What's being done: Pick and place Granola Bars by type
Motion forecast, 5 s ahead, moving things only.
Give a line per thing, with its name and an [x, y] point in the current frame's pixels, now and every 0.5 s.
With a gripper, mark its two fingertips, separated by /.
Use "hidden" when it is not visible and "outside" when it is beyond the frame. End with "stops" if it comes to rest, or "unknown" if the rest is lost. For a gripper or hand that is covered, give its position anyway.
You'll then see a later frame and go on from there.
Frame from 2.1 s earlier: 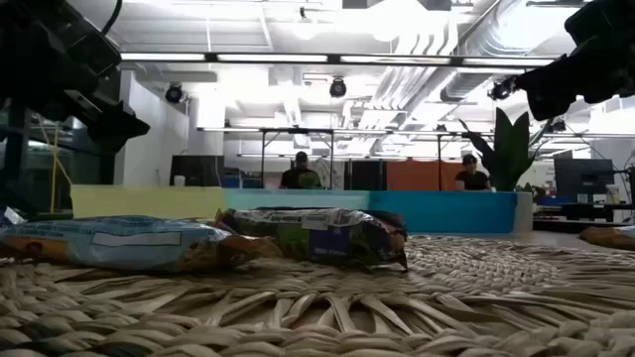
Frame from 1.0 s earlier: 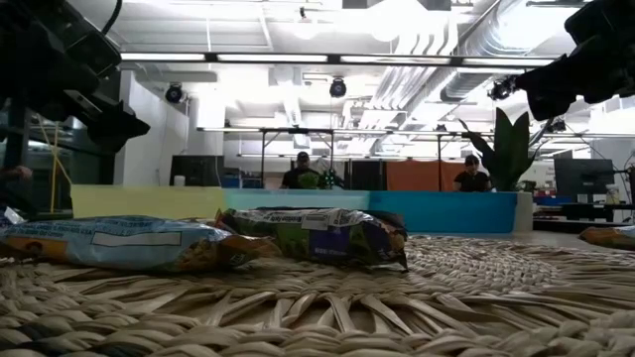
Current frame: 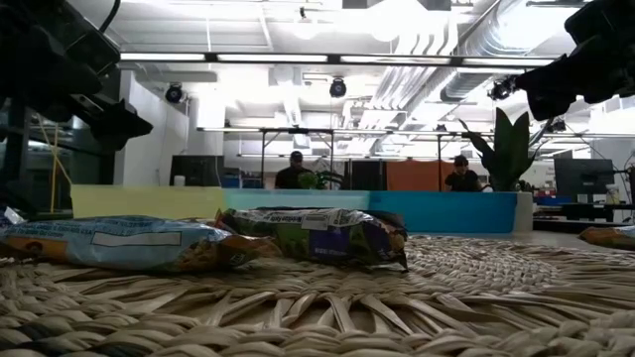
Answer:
robot's left gripper: [151, 127]/[102, 87] [153, 128]/[108, 89] [157, 130]/[116, 93] [155, 132]/[119, 88] [153, 133]/[118, 87] [158, 134]/[125, 91] [161, 125]/[128, 82] [147, 67]/[109, 18] [105, 43]/outside [65, 70]/outside [43, 124]/outside

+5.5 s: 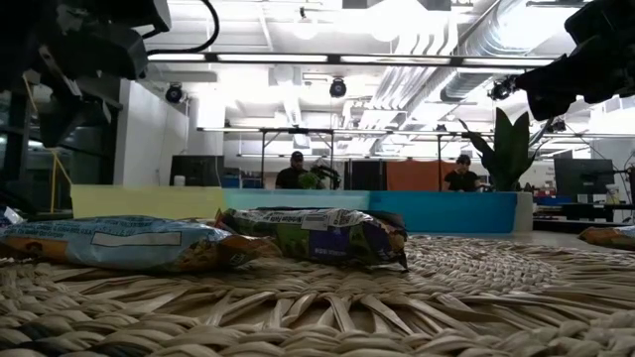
robot's left gripper: [51, 143]/[4, 84] [52, 162]/outside [62, 178]/outside [48, 196]/outside [59, 201]/outside [27, 230]/outside [27, 236]/outside [20, 239]/outside [20, 239]/outside [16, 239]/[0, 242] [17, 239]/[2, 242]

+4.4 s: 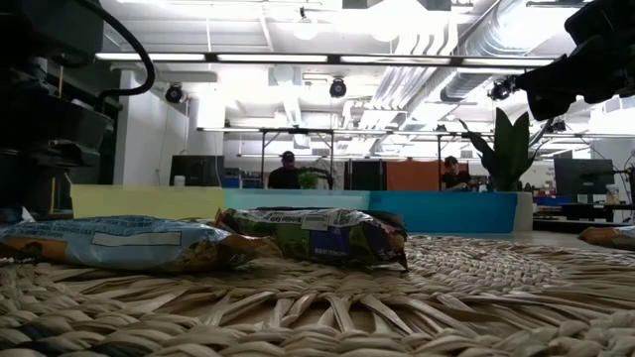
white and blue granola bar: [14, 219] [14, 219] [29, 203] [52, 179] hidden hidden hidden [407, 24] [401, 111] [399, 163] [398, 189]
robot's left gripper: [17, 239]/outside [17, 239]/[2, 242] [25, 235]/[11, 237] [129, 127]/[121, 125] outside outside outside outside [400, 96]/[405, 93] [400, 163]/[406, 160] [393, 186]/[399, 183]

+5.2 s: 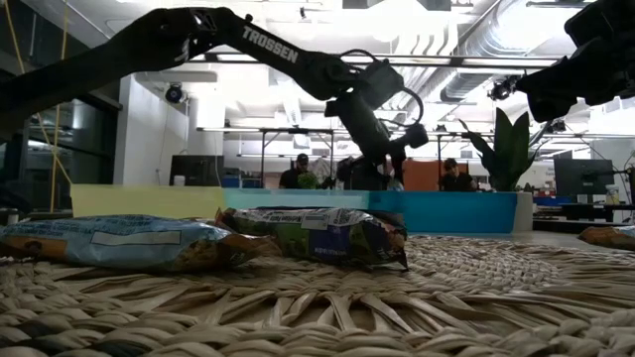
robot's left gripper: [396, 183]/[402, 180] [394, 184]/[414, 175] [417, 148]/[440, 131] [400, 86]/[410, 59] [326, 49]/[325, 15] outside [226, 32]/outside [315, 50]/[271, 44] [319, 53]/[259, 56] [314, 116]/[264, 110] [352, 159]/[302, 163]

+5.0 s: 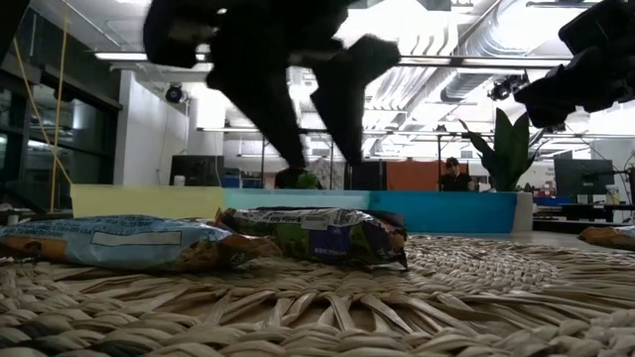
green and purple granola bar: [319, 237] [319, 237] [307, 237] [305, 237] [309, 235] [327, 200] hidden hidden hidden hidden hidden
light blue granola bar: [133, 244] [133, 244] [127, 243] [122, 244] [117, 244] [112, 243] stops
woven placemat: [317, 296] [317, 296] [312, 295] [309, 295] [307, 296] [303, 295] stops
robot's left gripper: [352, 159]/[302, 163] [336, 199]/[282, 205] [322, 241]/[266, 251] [321, 248]/[261, 256] [313, 250]/[280, 254] [306, 241]/[291, 243] [394, 87]/[390, 83] outside outside outside outside

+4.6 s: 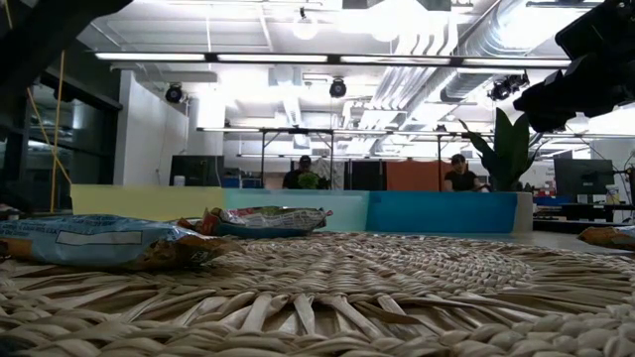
green and purple granola bar: hidden hidden [392, 98] [403, 162] [401, 190] hidden hidden hidden hidden hidden hidden
robot's left gripper: outside outside [394, 95]/[397, 93] [405, 157]/[409, 156] [399, 190]/[407, 185] [403, 187]/[423, 172] [404, 103]/[416, 89] [332, 64]/[338, 51] [294, 57]/[294, 39] [263, 73]/[262, 55] [248, 155]/[246, 148]

